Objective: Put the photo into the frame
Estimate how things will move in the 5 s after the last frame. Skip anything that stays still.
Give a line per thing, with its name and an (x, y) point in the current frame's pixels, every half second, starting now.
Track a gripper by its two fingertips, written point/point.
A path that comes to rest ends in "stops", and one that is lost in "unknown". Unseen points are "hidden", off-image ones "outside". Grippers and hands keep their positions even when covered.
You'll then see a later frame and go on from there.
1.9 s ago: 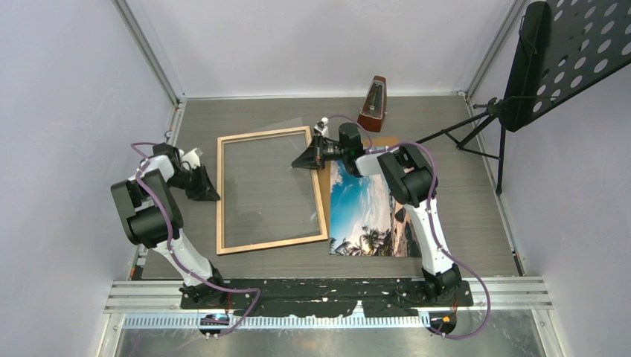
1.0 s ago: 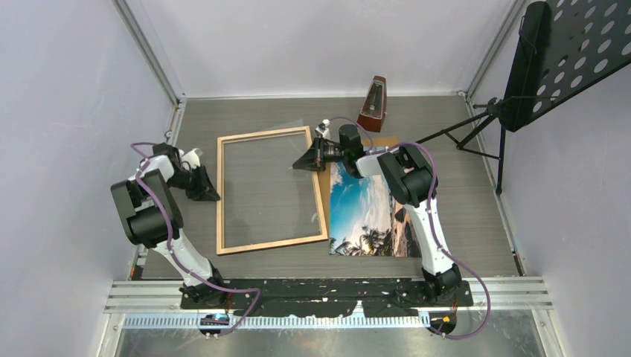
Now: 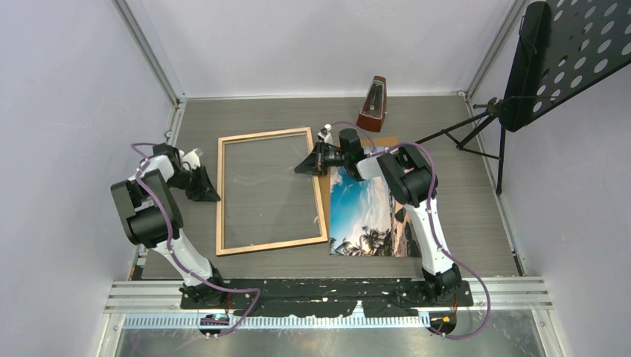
robot's left gripper: (219, 199)/(220, 198) (219, 199)/(220, 198) (219, 199)/(220, 198) (218, 199)/(221, 198) (217, 200)/(222, 198) (215, 202)/(224, 198) (207, 201)/(224, 194) (221, 187)/(242, 185) (251, 185)/(271, 183) (260, 190)/(279, 187) (260, 190)/(280, 187)

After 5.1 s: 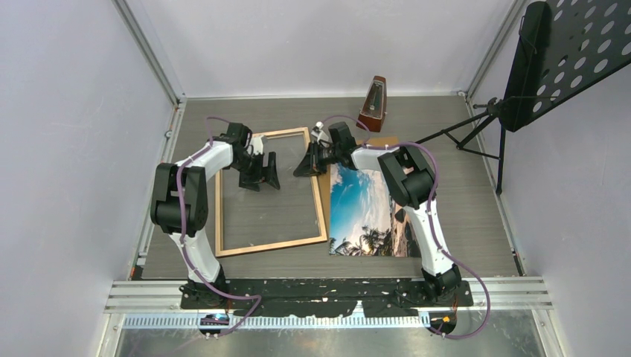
robot's left gripper: (260, 189)/(280, 187) (260, 189)/(280, 187) (260, 190)/(279, 187) (260, 190)/(279, 188) (259, 190)/(279, 188) (259, 190)/(279, 188) (256, 187)/(278, 186) (243, 179)/(268, 182) (227, 179)/(254, 188) (220, 182)/(247, 190) (219, 183)/(246, 191)
robot's right gripper: (294, 175)/(296, 176) (292, 172)/(298, 175) (292, 172)/(302, 175) (294, 171)/(305, 173) (300, 165)/(312, 166) (307, 159)/(320, 159) (313, 155)/(326, 151) (332, 178)/(344, 167) (334, 216)/(342, 201) (325, 222)/(331, 204) (315, 220)/(322, 203)

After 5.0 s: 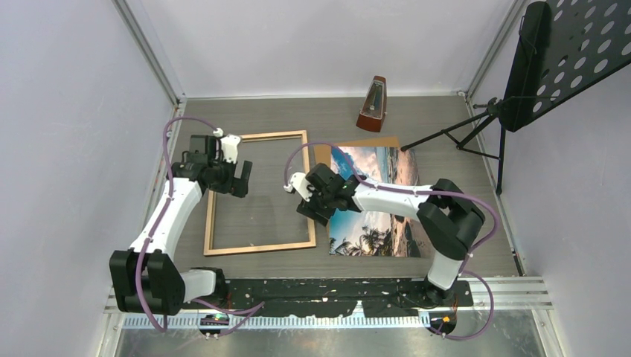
robot's left gripper: (220, 183)/(247, 191) (253, 175)/(276, 185) (309, 186)/(328, 199) (323, 199)/(345, 206) (330, 203)/(353, 208) (335, 205)/(357, 209) stops
robot's right gripper: (315, 219)/(323, 201) (355, 192)/(372, 174) (397, 196)/(418, 187) (411, 199)/(430, 199) (412, 194)/(430, 197) (410, 190)/(426, 194) (410, 188)/(423, 193) (408, 191)/(420, 195) stops

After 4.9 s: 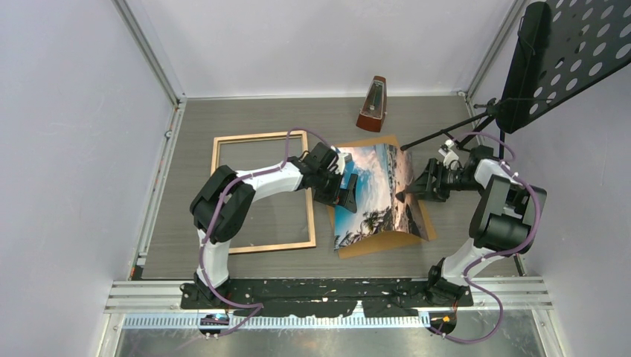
beach photo: (377, 193) (382, 198) (382, 200) (382, 199) (383, 198) (385, 195) (390, 191) (392, 182) (392, 168) (369, 147) (337, 125)
robot's left gripper: (335, 206)/(356, 211) (335, 206)/(356, 211) (335, 206)/(356, 211) (335, 206)/(356, 211) (321, 196)/(342, 203) (318, 184)/(339, 191) (317, 187)/(336, 193) (314, 182)/(334, 189) (312, 178)/(332, 185) (303, 160)/(324, 168) (294, 111)/(319, 112)
robot's right gripper: (407, 190)/(417, 196) (412, 192)/(419, 201) (412, 193)/(416, 201) (411, 198)/(411, 199) (412, 191)/(412, 191) (411, 189)/(411, 189) (410, 183)/(410, 183) (408, 188)/(408, 188) (407, 188)/(408, 188) (384, 161)/(384, 161) (347, 118)/(348, 117)

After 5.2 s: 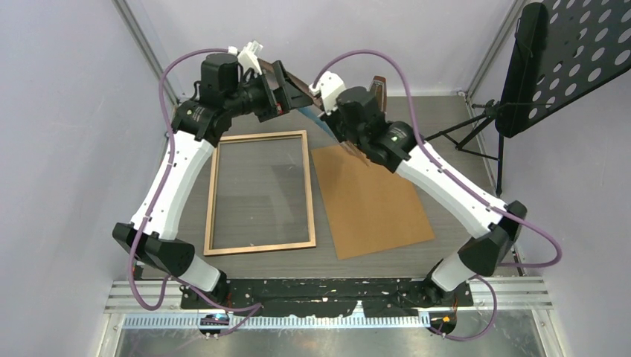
beach photo: (320, 113) (317, 127) (313, 141) (312, 148) (311, 150) (307, 160) (298, 174) (283, 183) (269, 190) (266, 191) (263, 191)
robot's left gripper: (290, 109)/(312, 99) (289, 125)/(307, 106) (287, 121)/(304, 103) (290, 134)/(298, 126) (296, 128)/(297, 127) (293, 135)/(293, 135) (266, 154)/(266, 154) (243, 173)/(243, 173) (228, 179)/(229, 179) (221, 175)/(221, 175) (226, 176)/(226, 176)
robot's right gripper: (335, 118)/(336, 117) (322, 131)/(322, 130) (308, 144)/(309, 143) (302, 149)/(303, 148) (302, 149)/(304, 147) (292, 158)/(307, 141) (293, 151)/(313, 131) (294, 156)/(314, 136) (297, 161)/(316, 142) stops

